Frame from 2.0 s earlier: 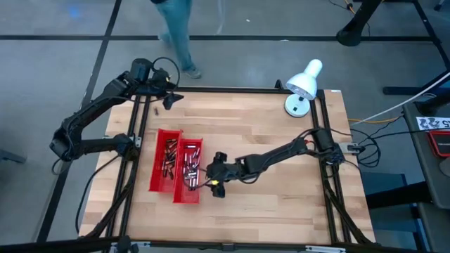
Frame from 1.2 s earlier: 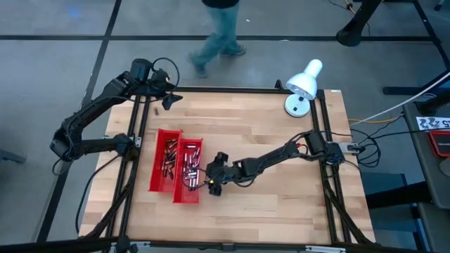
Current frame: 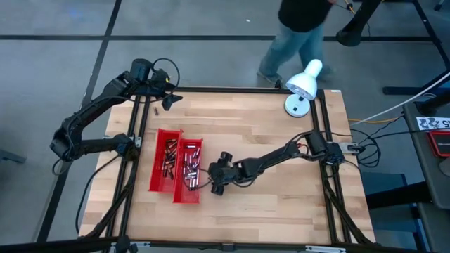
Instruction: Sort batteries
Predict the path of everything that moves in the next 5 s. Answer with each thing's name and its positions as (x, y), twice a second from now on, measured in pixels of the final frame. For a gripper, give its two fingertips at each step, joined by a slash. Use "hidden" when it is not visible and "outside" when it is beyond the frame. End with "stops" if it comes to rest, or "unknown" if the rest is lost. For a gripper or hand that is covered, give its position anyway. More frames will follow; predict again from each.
robot's left gripper: (177, 88)/(182, 98) (177, 88)/(182, 98) (167, 81)/(175, 89) (165, 81)/(174, 87) (165, 79)/(174, 86) (162, 81)/(172, 86) (162, 100)/(172, 106) (156, 103)/(161, 113) (155, 106)/(159, 116) (154, 105)/(157, 115) (152, 107)/(154, 117)
robot's right gripper: (209, 177)/(212, 167) (224, 157)/(227, 146) (193, 137)/(196, 126) (167, 141)/(169, 131) (168, 143)/(170, 130) (172, 132)/(175, 119) (203, 119)/(208, 105) (213, 127)/(217, 112) (219, 137)/(222, 122) (220, 141)/(222, 125) (221, 143)/(223, 127)

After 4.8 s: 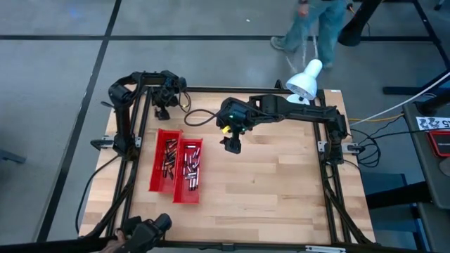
black and copper battery: (156, 111) (156, 111) (156, 111) (156, 111) (156, 111) hidden hidden hidden hidden (172, 145) (172, 145)
robot's left gripper: (153, 106)/(156, 116) (153, 107)/(155, 117) (154, 107)/(157, 117) (154, 107)/(158, 117) (156, 109)/(158, 116) (162, 107)/(166, 113) (170, 124)/(171, 132) (168, 133)/(167, 142) (166, 131)/(165, 143) (163, 113)/(167, 124) (156, 89)/(165, 96)

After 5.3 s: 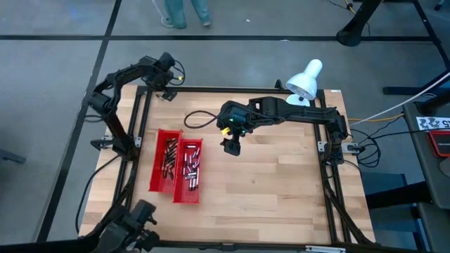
black and copper battery: (160, 97) (160, 97) (160, 97) (160, 97) (160, 97) hidden hidden hidden hidden (167, 165) (167, 165)
robot's left gripper: (157, 90)/(166, 97) (157, 91)/(164, 99) (158, 94)/(165, 102) (158, 97)/(164, 105) (162, 102)/(164, 105) (164, 100)/(165, 100) (166, 108)/(167, 109) (161, 141)/(162, 142) (160, 155)/(163, 157) (169, 152)/(174, 155) (175, 152)/(181, 155)
robot's right gripper: (221, 145)/(224, 130) (221, 146)/(224, 131) (223, 148)/(226, 133) (225, 149)/(227, 134) (224, 148)/(226, 133) (224, 148)/(226, 133) (220, 145)/(222, 129) (214, 141)/(215, 124) stops

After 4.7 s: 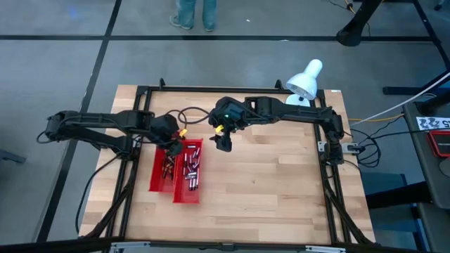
red bin with dark batteries: (165, 161) (165, 161) (164, 160) (160, 152) (158, 130) (154, 124) stops
red bin with silver batteries: (188, 171) (188, 171) (187, 170) (182, 161) (180, 137) (176, 132) stops
black and copper battery: (167, 165) (167, 165) (166, 164) (162, 156) (161, 135) (158, 130) (156, 129) (156, 129) (156, 129) hidden hidden
silver battery: (191, 184) (191, 184) (188, 184) (178, 177) (182, 154) (175, 149) (171, 150) stops
robot's left gripper: (176, 150)/(181, 153) (178, 152)/(184, 156) (179, 154)/(184, 156) (179, 146)/(180, 146) (173, 123)/(174, 123) (169, 117)/(170, 117) (169, 118)/(170, 118) (166, 117)/(174, 118) (164, 107)/(172, 110) (163, 128)/(165, 135) (155, 152)/(155, 153)
robot's right gripper: (210, 140)/(212, 124) (212, 140)/(214, 125) (215, 141)/(216, 125) (218, 142)/(217, 126) (222, 144)/(221, 128) (218, 139)/(217, 123) (216, 138)/(216, 123) (214, 138)/(215, 122) (214, 138)/(215, 122) (211, 137)/(213, 121) (208, 131)/(211, 116)

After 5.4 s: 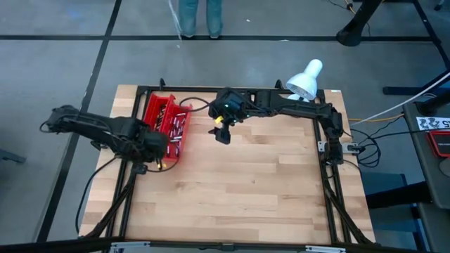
red bin with silver batteries: (173, 134) (175, 130) (177, 127) (178, 124) stops
silver battery: (169, 150) hidden hidden hidden hidden hidden (177, 138) stops
robot's left gripper: (154, 161)/(154, 161) (164, 161)/(164, 161) (173, 152)/(173, 152) (176, 151)/(176, 151) (179, 146)/(179, 146) (184, 134)/(184, 134) (185, 112)/(185, 112) (167, 103)/(167, 103) (168, 112)/(168, 112) (176, 121)/(176, 121) (177, 124)/(177, 124)
robot's right gripper: (209, 132)/(211, 117) (210, 135)/(213, 120) (212, 136)/(214, 122) (212, 137)/(214, 122) (212, 137)/(214, 123) (208, 137)/(212, 124) (206, 119)/(206, 118) (224, 110)/(224, 110) (236, 103)/(236, 103) (245, 107)/(245, 107) (257, 121)/(257, 121)

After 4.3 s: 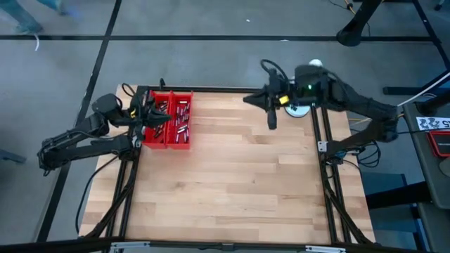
robot's left gripper: (172, 117)/(172, 117) (179, 124)/(179, 124) (176, 127)/(176, 127) (178, 129)/(178, 129) (177, 128)/(177, 128) (174, 130)/(174, 130) (176, 136)/(176, 136) stops
robot's right gripper: (243, 99)/(243, 99) (251, 118)/(251, 118) (262, 126)/(262, 126) (263, 133)/(263, 133) (270, 132)/(270, 132) (277, 132)/(277, 132) (274, 138)/(274, 138) (275, 148)/(275, 148) (280, 141)/(280, 141) stops

